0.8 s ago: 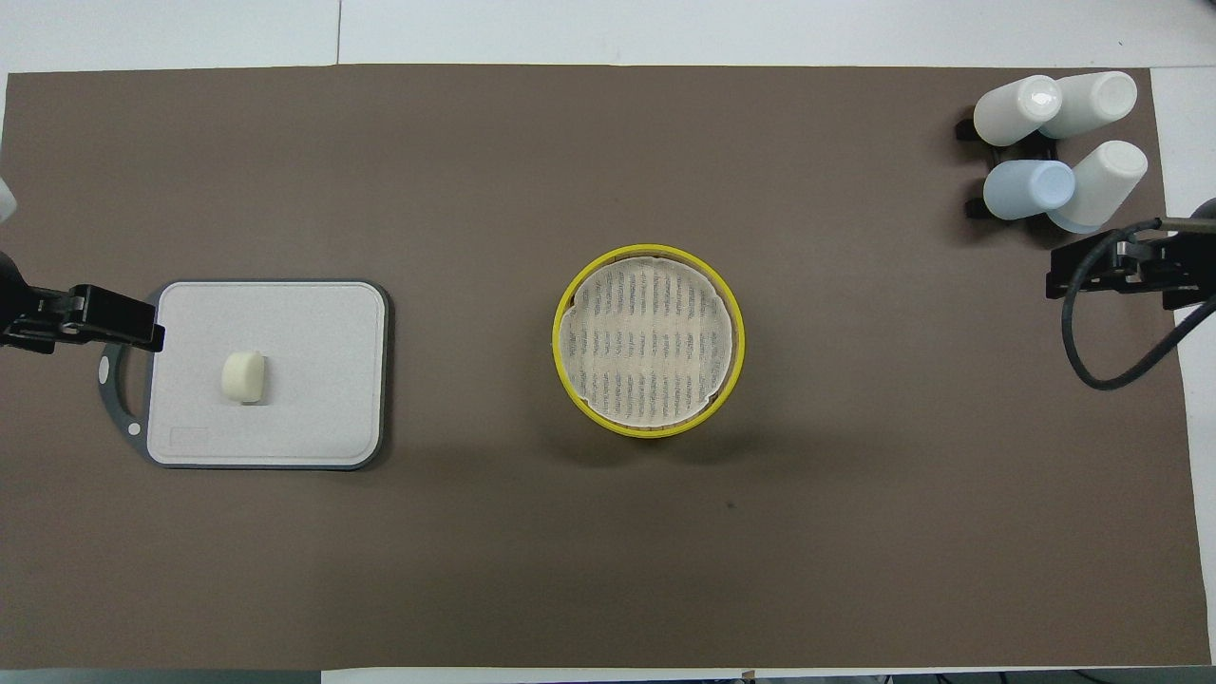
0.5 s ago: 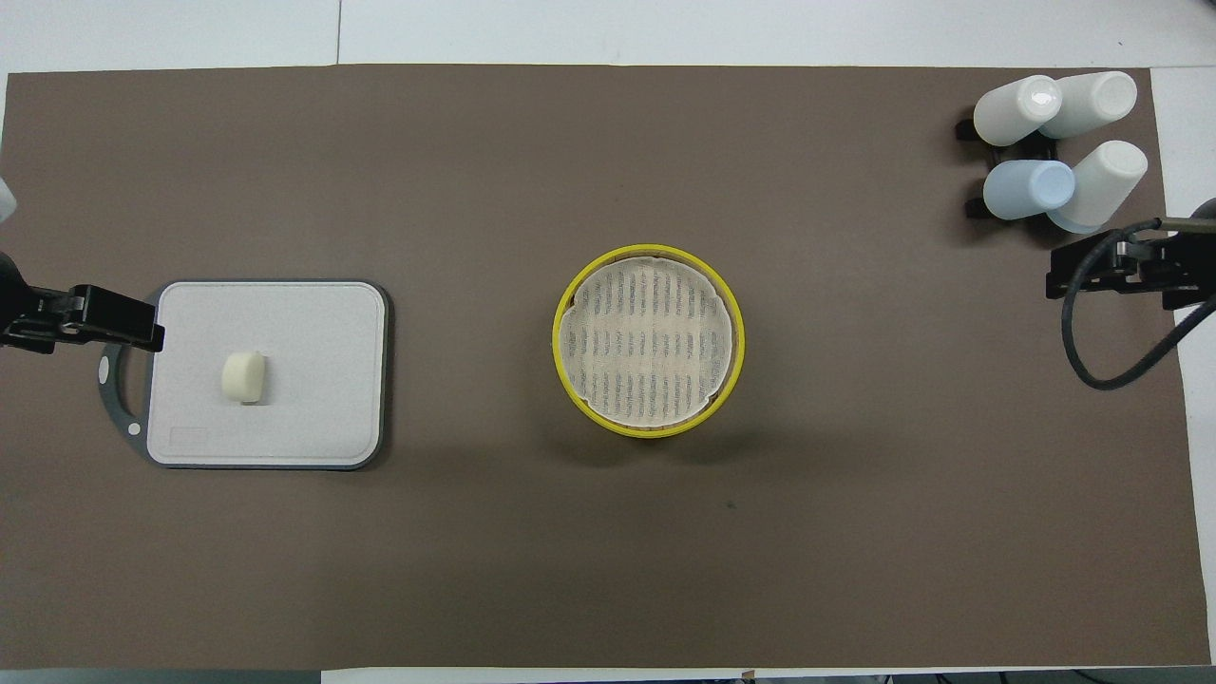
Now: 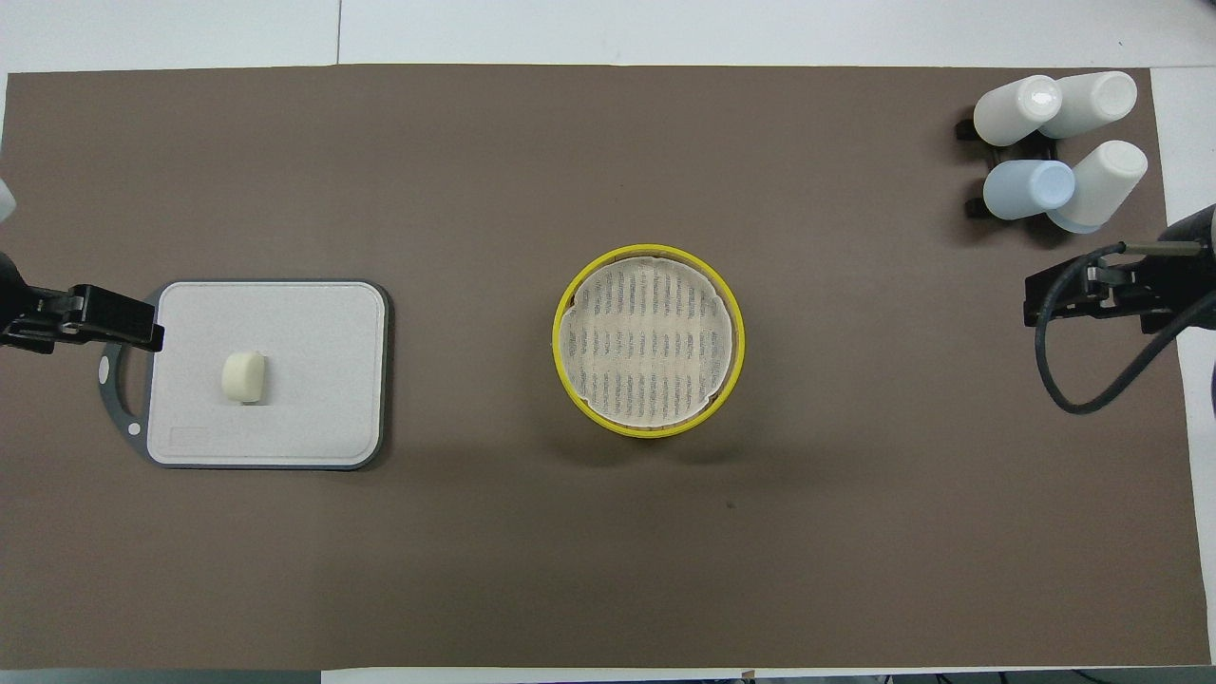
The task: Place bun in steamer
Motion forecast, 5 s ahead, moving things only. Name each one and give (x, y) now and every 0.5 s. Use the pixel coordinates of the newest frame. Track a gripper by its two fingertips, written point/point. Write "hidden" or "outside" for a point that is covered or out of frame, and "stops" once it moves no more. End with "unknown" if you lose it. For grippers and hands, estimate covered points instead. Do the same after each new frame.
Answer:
white bun: (243, 376) (243, 376) (243, 376) (243, 376) (243, 376) (247, 376) (229, 353) (242, 305) hidden hidden hidden
yellow-rimmed steamer lid: (648, 340) (648, 340) (648, 340) (648, 340) (648, 340) (648, 340) (650, 339) (688, 319) (880, 274) (1040, 248) (1065, 239)
robot's left gripper: (150, 337)/(47, 340) (172, 368)/(81, 374) (214, 393)/(135, 395) (271, 377)/(202, 376) (276, 376)/(210, 371) (262, 378)/(240, 376) (245, 359)/(226, 358) (254, 280)/(230, 286) (450, 258)/(427, 268) (652, 331)/(633, 338) (659, 325)/(609, 345)
robot's right gripper: (1144, 323)/(1032, 317) (1013, 284)/(911, 283) (733, 260)/(648, 254) (611, 292)/(532, 287) (581, 354)/(507, 356) (571, 365)/(519, 367) (565, 359)/(558, 359) (581, 342)/(574, 343) (819, 269)/(810, 270) (990, 254)/(982, 255) (990, 242)/(981, 243)

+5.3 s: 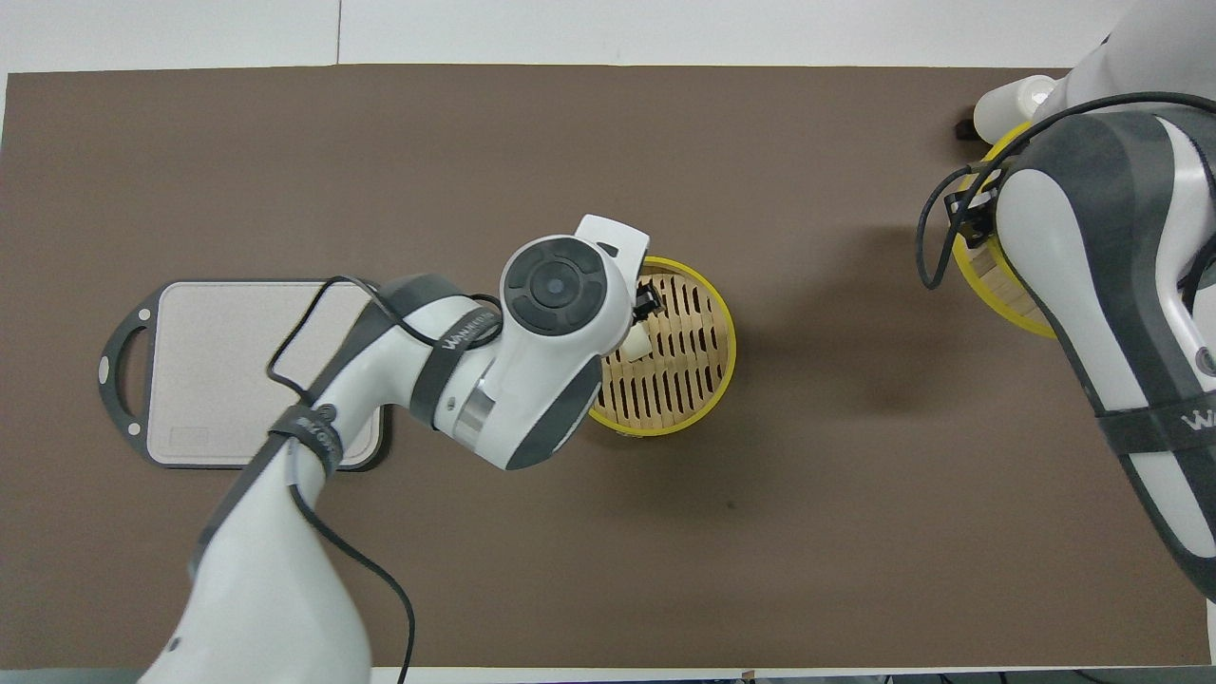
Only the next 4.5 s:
yellow-rimmed steamer lid: (1060, 228) (967, 226) (721, 278) (655, 334) stops
robot's left gripper: (635, 312)/(569, 342) (307, 273)/(220, 308) (150, 336)/(47, 344) (133, 349)/(26, 355) (130, 339)/(25, 346) (128, 336)/(23, 344) stops
robot's right gripper: (981, 237)/(973, 238) (762, 242)/(754, 243) (571, 345)/(564, 346) (568, 354)/(561, 356) (564, 361)/(557, 363) (580, 363)/(545, 370) (719, 278)/(634, 277) (1068, 331)/(957, 317) (1148, 317)/(1037, 291) (1160, 293)/(1049, 273)

